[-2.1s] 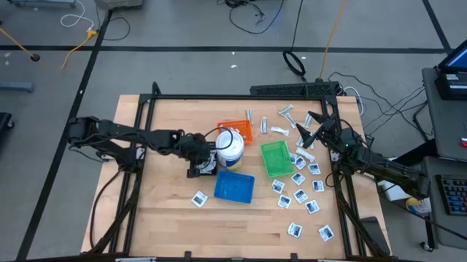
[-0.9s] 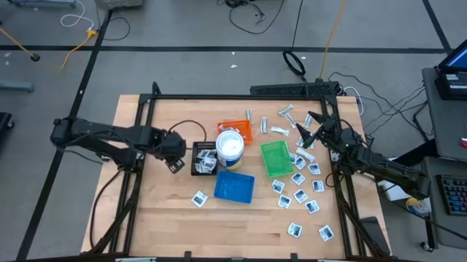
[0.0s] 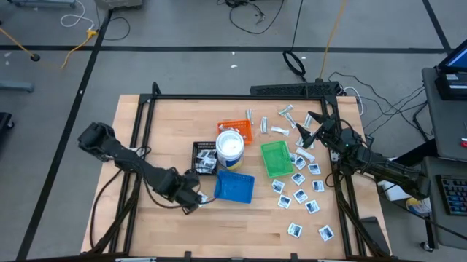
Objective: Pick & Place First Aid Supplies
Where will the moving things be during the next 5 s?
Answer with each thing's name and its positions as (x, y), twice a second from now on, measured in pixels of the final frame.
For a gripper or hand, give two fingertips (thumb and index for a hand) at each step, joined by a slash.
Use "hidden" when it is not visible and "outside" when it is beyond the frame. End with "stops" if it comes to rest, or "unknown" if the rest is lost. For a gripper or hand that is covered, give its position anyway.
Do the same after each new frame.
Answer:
square white and blue wipe packet: (199, 199) (199, 199) (199, 199) hidden hidden hidden (183, 189) (193, 161) (199, 150) (203, 151) (205, 152)
robot's left gripper: (184, 187)/(189, 195) (195, 197)/(199, 205) (197, 197)/(200, 206) (198, 203)/(198, 207) (191, 205)/(191, 206) (177, 210)/(177, 210) (181, 192)/(181, 192) (190, 161)/(190, 161) (199, 152)/(199, 152) (206, 149)/(206, 151) (206, 134)/(208, 149)

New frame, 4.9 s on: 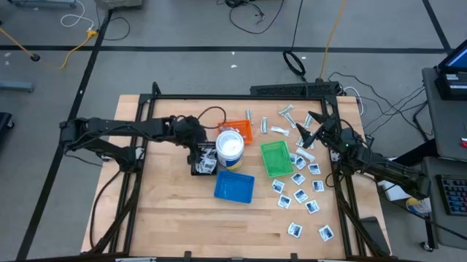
robot's left gripper: (206, 138)/(208, 152) (195, 117)/(200, 135) (172, 110)/(181, 126) (174, 116)/(181, 133) stops
robot's right gripper: (297, 124)/(309, 113) (297, 124)/(309, 113) (297, 124)/(309, 113) (297, 124)/(309, 113) (297, 124)/(309, 113) (297, 123)/(309, 112) (297, 123)/(307, 111) (291, 128)/(300, 116) (295, 137)/(306, 127) (298, 149)/(309, 140) (300, 151)/(311, 142)

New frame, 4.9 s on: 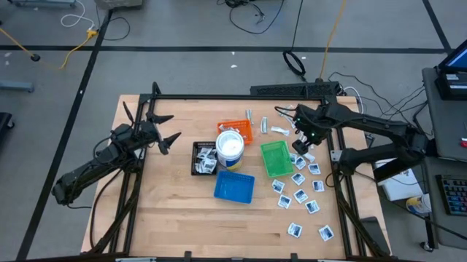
white wrapped bandage: (306, 154) (306, 154) (306, 154) (306, 154) hidden hidden hidden hidden hidden hidden (274, 161)
robot's right gripper: (299, 150)/(311, 141) (304, 148)/(312, 141) (305, 152)/(311, 147) (304, 154)/(310, 149) (306, 156)/(310, 153) (308, 151)/(308, 151) (308, 151)/(308, 151) (289, 150)/(289, 150) (278, 152)/(278, 152) (276, 155)/(277, 155) (273, 148)/(281, 147)

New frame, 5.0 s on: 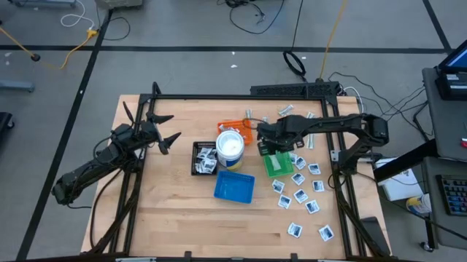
printed bandage strip: (249, 116) (249, 116) (249, 116) (249, 116) (249, 116) (249, 116) (250, 116) (253, 112) (261, 110) (270, 119) hidden
human hand: outside outside outside (286, 252)/(298, 259) (272, 246)/(283, 255) (263, 244)/(274, 252) (266, 244)/(276, 252) (277, 246)/(287, 254) (283, 247)/(294, 255) outside outside
robot's right gripper: (273, 148)/(281, 147) (280, 131)/(287, 130) (273, 115)/(279, 115) (249, 100)/(255, 100) (246, 107)/(252, 107) (246, 114)/(252, 113) (247, 116)/(249, 116) (250, 113)/(250, 113) (261, 109)/(261, 109) (270, 127)/(270, 127) (280, 159)/(280, 159)

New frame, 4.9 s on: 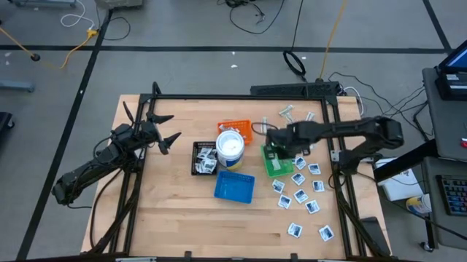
robot's right gripper: (279, 156)/(279, 156) (278, 159)/(278, 159) (273, 160)/(277, 159) (266, 153)/(275, 151) (264, 142)/(272, 141) (259, 119)/(267, 119) (261, 111)/(270, 112) (259, 120)/(268, 119) (258, 123)/(265, 122) (263, 120)/(263, 120) (267, 118)/(267, 118)

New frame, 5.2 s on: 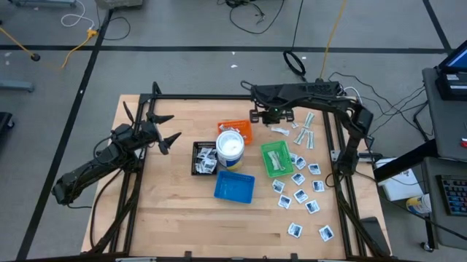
white wrapped bandage: (274, 161) (274, 161) (274, 161) (274, 161) (274, 161) (273, 161) (271, 161) (269, 161) (267, 161) (262, 161) (259, 160)
printed bandage strip: (278, 161) (278, 161) (278, 161) (278, 161) (278, 161) (278, 161) (275, 161) (273, 161) (270, 162) (266, 161) (263, 160)
printed bandage strip: (268, 122) hidden hidden (275, 163) (275, 165) (275, 165) (271, 166) (268, 166) (266, 167) (263, 167) (260, 166)
green plastic basket: (277, 159) (277, 159) (277, 159) (277, 159) (277, 159) (276, 159) (273, 159) (269, 160) (267, 160) (262, 160) (259, 160)
robot's right gripper: (266, 121)/(266, 121) (267, 144)/(267, 144) (271, 157)/(271, 157) (273, 160)/(277, 159) (276, 150)/(284, 149) (295, 151)/(296, 151) (285, 154)/(285, 154) (285, 161)/(285, 161) (287, 159)/(287, 159) (273, 158)/(273, 158) (282, 150)/(282, 149)

